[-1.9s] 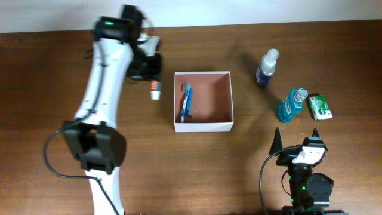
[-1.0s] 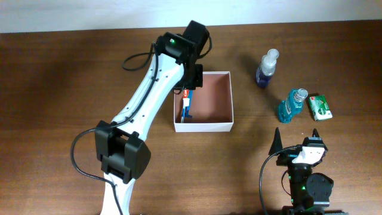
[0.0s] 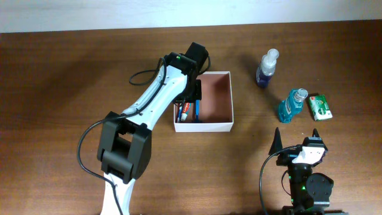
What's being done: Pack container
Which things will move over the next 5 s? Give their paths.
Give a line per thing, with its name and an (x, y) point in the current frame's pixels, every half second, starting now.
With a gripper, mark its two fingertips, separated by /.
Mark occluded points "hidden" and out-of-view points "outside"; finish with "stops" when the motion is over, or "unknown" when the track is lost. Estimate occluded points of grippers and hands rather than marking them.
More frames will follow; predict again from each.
robot's left gripper: (184, 99)/(189, 99) (183, 76)/(194, 77) (106, 57)/(140, 54) (79, 63)/(110, 53) (79, 58)/(112, 51) stops
robot's right gripper: (278, 129)/(310, 131) (278, 129)/(310, 131) (278, 129)/(310, 131) (277, 128)/(308, 131) (272, 125)/(302, 120) (285, 80)/(323, 76) (284, 33)/(321, 29) (272, 19)/(304, 16) (262, 28)/(290, 34) (255, 43)/(282, 52) (263, 48)/(290, 58)

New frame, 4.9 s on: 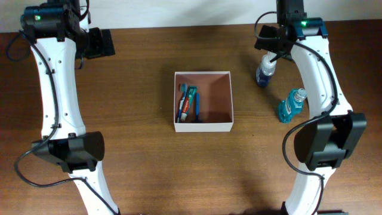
dark blue pump bottle: (266, 69) (266, 69) (266, 69) (266, 69) (267, 69) (269, 68) (270, 65) (245, 75) (230, 79) (224, 78) (224, 80)
robot's right gripper: (263, 45)/(290, 55) (264, 51)/(286, 58) (264, 52)/(284, 59) (265, 56)/(279, 60) (268, 57)/(276, 59) (271, 56)/(276, 58) (272, 47)/(278, 49) (242, 59)/(249, 60) (228, 58)/(233, 59) (221, 57)/(227, 58) (223, 60)/(228, 61)

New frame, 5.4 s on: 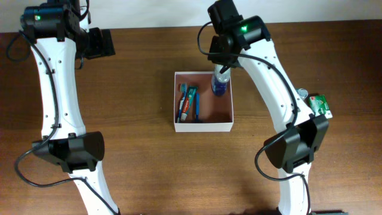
robot's right gripper: (221, 58)/(227, 60) (224, 62)/(230, 63) (223, 61)/(230, 63) (222, 65)/(229, 66) (221, 67)/(229, 68) (213, 65)/(237, 67) (269, 33)/(305, 41) (288, 73)/(327, 75) (293, 89)/(329, 89) (280, 92)/(312, 92) (276, 97)/(306, 97)

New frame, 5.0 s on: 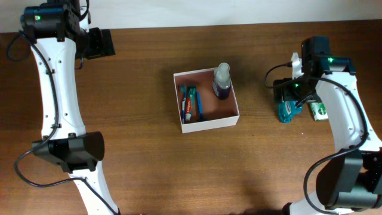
teal mouthwash bottle: (291, 106) (291, 106) (291, 106) (291, 106) (290, 107) (292, 107) (275, 90) (242, 89) (233, 93) (232, 96) (231, 99)
robot's right gripper: (276, 97)/(306, 97) (279, 100)/(308, 100) (277, 102)/(305, 102) (281, 100)/(300, 99) (286, 99)/(296, 99) (288, 101)/(295, 101) (276, 78)/(282, 78) (236, 80)/(243, 78) (226, 86)/(233, 85) stops

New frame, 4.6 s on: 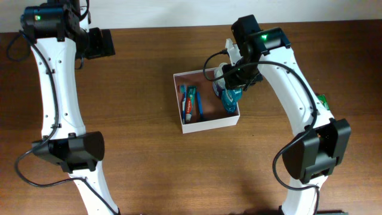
robot's right gripper: (228, 86)/(234, 85) (227, 90)/(234, 88) (226, 91)/(234, 90) (224, 92)/(237, 89) (224, 76)/(242, 72) (267, 69)/(299, 65) (316, 71)/(350, 78) (322, 77)/(354, 81) (316, 90)/(345, 88) (308, 104)/(335, 100) (304, 109)/(330, 105)

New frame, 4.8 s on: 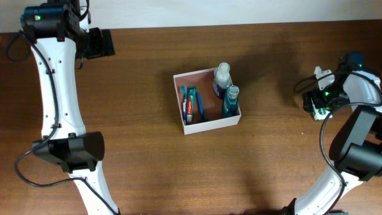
green and white packet: (320, 107) (320, 107) (320, 107) (320, 105) (314, 92) (280, 54) (220, 63) (208, 78) (208, 83) (208, 86) (208, 87)
robot's right gripper: (305, 108)/(331, 104) (303, 110)/(329, 106) (302, 112)/(327, 107) (311, 110)/(320, 109) (313, 89)/(322, 89) (256, 48)/(265, 45) (208, 64)/(217, 60) (201, 80)/(210, 78) (201, 86)/(210, 84) stops

